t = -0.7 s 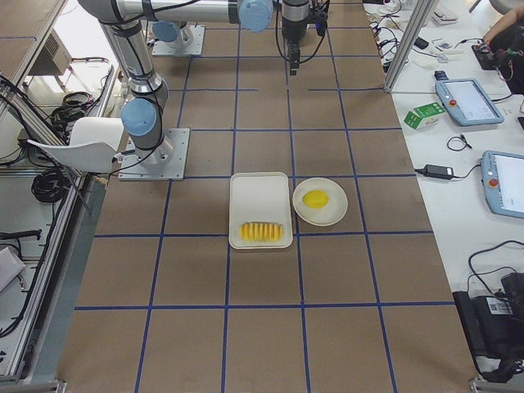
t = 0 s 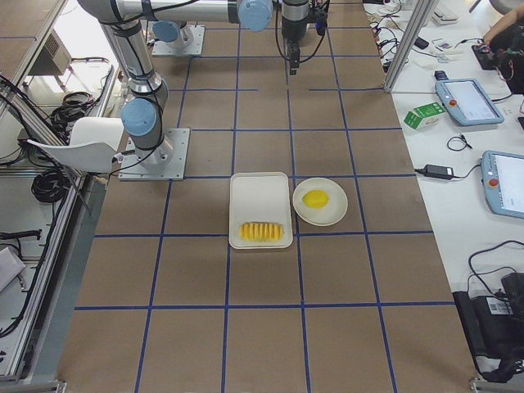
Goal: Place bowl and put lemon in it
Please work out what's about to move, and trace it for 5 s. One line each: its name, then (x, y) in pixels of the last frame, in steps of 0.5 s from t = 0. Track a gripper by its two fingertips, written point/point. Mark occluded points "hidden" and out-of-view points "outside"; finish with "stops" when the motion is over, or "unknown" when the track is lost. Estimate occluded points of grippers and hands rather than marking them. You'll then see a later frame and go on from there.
yellow lemon: (315, 199) (315, 199) (315, 199) (315, 199) (315, 199) (315, 199) (315, 199) (316, 198) (311, 176) (304, 145) (296, 115)
right gripper (near arm): (293, 75)/(293, 68) (295, 80)/(295, 72) (298, 88)/(298, 80) (307, 124)/(307, 116) (316, 161)/(316, 152) (322, 190)/(321, 179) (322, 205)/(320, 193) (322, 206)/(320, 195) (316, 183)/(315, 172) (308, 151)/(307, 141) (300, 120)/(299, 111)
left gripper (far arm): outside outside outside outside outside outside (294, 17)/(294, 12) (293, 22)/(293, 18) (293, 27)/(293, 24) (293, 32)/(293, 29) (293, 37)/(293, 34)

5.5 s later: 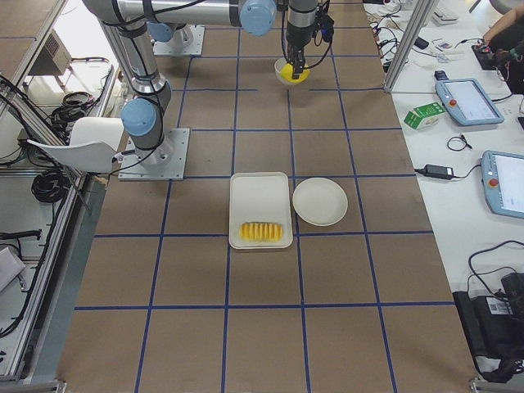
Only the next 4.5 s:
yellow lemon: (295, 73) (295, 67) (296, 62) (296, 61) (294, 68) (291, 78) stops
right gripper (near arm): (296, 78)/(296, 70) (296, 72)/(296, 64) (296, 66)/(296, 58) (296, 65)/(296, 58) (295, 72)/(295, 66) (293, 81)/(293, 73) (293, 80)/(293, 72) (289, 75)/(289, 67) (284, 69)/(284, 61) (279, 63)/(279, 56)
left gripper (far arm): (291, 65)/(291, 62) (291, 46)/(291, 43) (291, 28)/(291, 23) outside outside outside outside outside outside outside

